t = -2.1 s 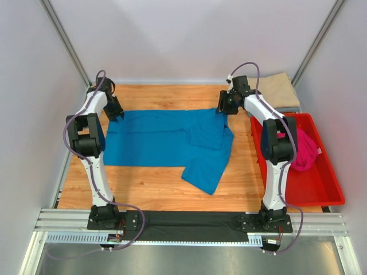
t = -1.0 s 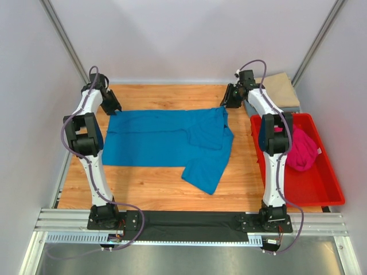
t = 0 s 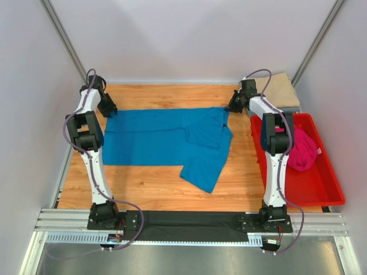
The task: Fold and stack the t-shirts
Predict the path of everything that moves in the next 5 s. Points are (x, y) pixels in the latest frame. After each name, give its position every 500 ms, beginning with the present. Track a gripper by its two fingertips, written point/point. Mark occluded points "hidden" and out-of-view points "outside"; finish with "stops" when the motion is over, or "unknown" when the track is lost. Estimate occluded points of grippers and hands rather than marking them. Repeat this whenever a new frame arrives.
robot's left gripper: (112, 117)/(116, 114) (112, 116)/(117, 113) (108, 115)/(115, 110) (106, 130)/(113, 126) (107, 135)/(112, 132) (107, 134)/(112, 132) (107, 134)/(112, 132) (106, 134)/(111, 132) (105, 134)/(111, 131) (105, 134)/(112, 130) (104, 138)/(112, 133)
robot's right gripper: (227, 110)/(227, 110) (227, 106)/(227, 106) (228, 101)/(231, 103) (217, 131)/(223, 134) (215, 139)/(220, 141) (217, 141)/(221, 143) (220, 145)/(220, 145) (222, 145)/(222, 145) (224, 144)/(224, 144) (222, 144)/(225, 144) (213, 160)/(222, 161)

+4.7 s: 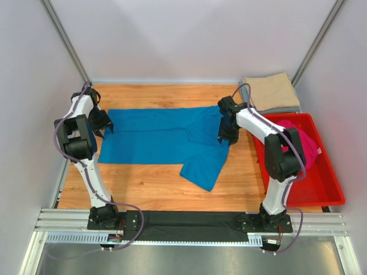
blue t-shirt: (171, 140) (171, 140) (171, 140) (171, 140) (170, 140) (170, 140) (170, 140) (170, 139) (169, 136) (169, 131) (169, 129)
robot's left gripper: (105, 138)/(112, 133) (106, 147)/(113, 141) (97, 157)/(104, 150) (100, 161)/(106, 154) (98, 165)/(105, 158) (94, 166)/(101, 159) (96, 167)/(102, 162) (102, 163)/(102, 163) (102, 153)/(102, 153) (101, 146)/(101, 146) (103, 144)/(103, 144)
robot's right gripper: (221, 144)/(228, 145) (213, 178)/(222, 179) (205, 188)/(214, 191) (209, 189)/(209, 189) (209, 187)/(209, 187) (203, 185)/(203, 185) (199, 181)/(199, 181) (208, 172)/(208, 172) (212, 153)/(212, 153) (223, 132)/(223, 132) (228, 124)/(228, 124)

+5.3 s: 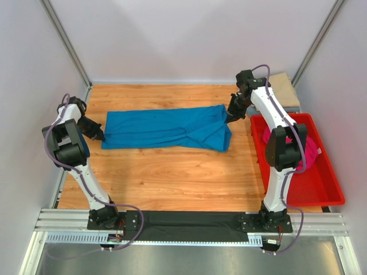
robot's left gripper: (105, 140)/(105, 140) (105, 141)/(105, 141) (103, 138)/(105, 135) (95, 135)/(101, 129) (106, 148)/(111, 141) (108, 148)/(113, 142) (109, 145)/(109, 144) (108, 142)/(108, 142) (108, 142)/(108, 142) (104, 144)/(104, 144) (101, 146)/(104, 143)
robot's right gripper: (227, 122)/(227, 122) (231, 123)/(231, 123) (229, 120)/(229, 121) (222, 112)/(224, 113) (221, 135)/(230, 138) (218, 139)/(225, 141) (216, 145)/(224, 147) (217, 148)/(225, 149) (221, 149)/(221, 149) (224, 154)/(224, 154) (224, 152)/(230, 153)

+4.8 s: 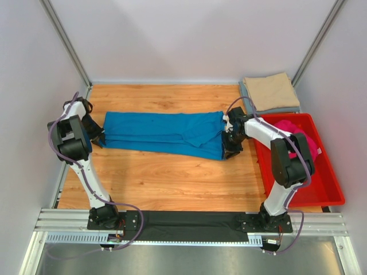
robot's left gripper: (102, 147)/(105, 145) (106, 137)/(110, 133) (109, 140)/(113, 136) (109, 139)/(113, 136) (110, 138)/(114, 135) (110, 135)/(114, 132) (110, 134)/(114, 131) stops
robot's right gripper: (223, 158)/(226, 158) (206, 137)/(214, 141) (199, 138)/(206, 144) (199, 139)/(205, 144) (198, 143)/(203, 147) (200, 139)/(200, 139) (198, 131)/(199, 132) (212, 134)/(216, 137) (216, 133)/(221, 136) (218, 129)/(219, 129) (220, 127)/(220, 127)

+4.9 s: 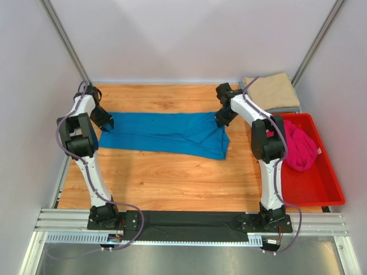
blue t-shirt: (167, 133) (167, 133) (167, 133) (167, 133) (167, 133) (167, 133) (167, 133) (167, 133) (166, 134) (166, 131) (170, 126)
robot's left gripper: (109, 131)/(113, 128) (107, 131)/(112, 127) (107, 130)/(111, 127) (112, 132)/(112, 132) (113, 135)/(113, 135) (111, 134)/(111, 134) (110, 133)/(110, 133) (108, 134)/(108, 134) (105, 136)/(105, 136) (97, 135)/(102, 134) (105, 137)/(105, 137)
robot's right gripper: (220, 127)/(220, 127) (218, 122)/(222, 126) (203, 134)/(208, 138) (198, 136)/(203, 141) (197, 138)/(202, 144) (201, 138)/(201, 138) (198, 130)/(198, 130) (194, 123)/(198, 127) (207, 133)/(210, 135) (211, 128)/(215, 130) (214, 117)/(218, 118)

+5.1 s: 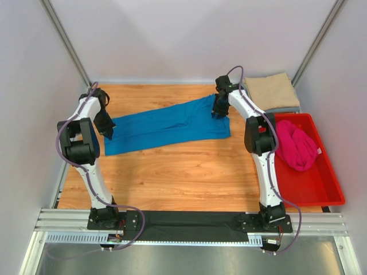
blue t-shirt: (171, 124) (171, 124) (170, 124) (169, 125) (169, 125) (168, 125) (168, 124) (168, 125) (163, 132) stops
robot's left gripper: (110, 139)/(110, 139) (111, 139)/(111, 139) (109, 140)/(109, 140) (104, 141)/(107, 139) (118, 139)/(122, 138) (119, 148)/(122, 147) (123, 154)/(126, 153) (129, 154)/(132, 153) (126, 167)/(129, 166) (123, 150)/(127, 149) (134, 159)/(138, 158)
robot's right gripper: (214, 117)/(218, 118) (214, 117)/(217, 118) (214, 117)/(218, 118) (212, 112)/(216, 113) (219, 114)/(224, 117) (218, 130)/(223, 133) (225, 117)/(230, 119) (223, 110)/(230, 113) (214, 104)/(220, 107) (214, 123)/(218, 126) (205, 130)/(209, 134)

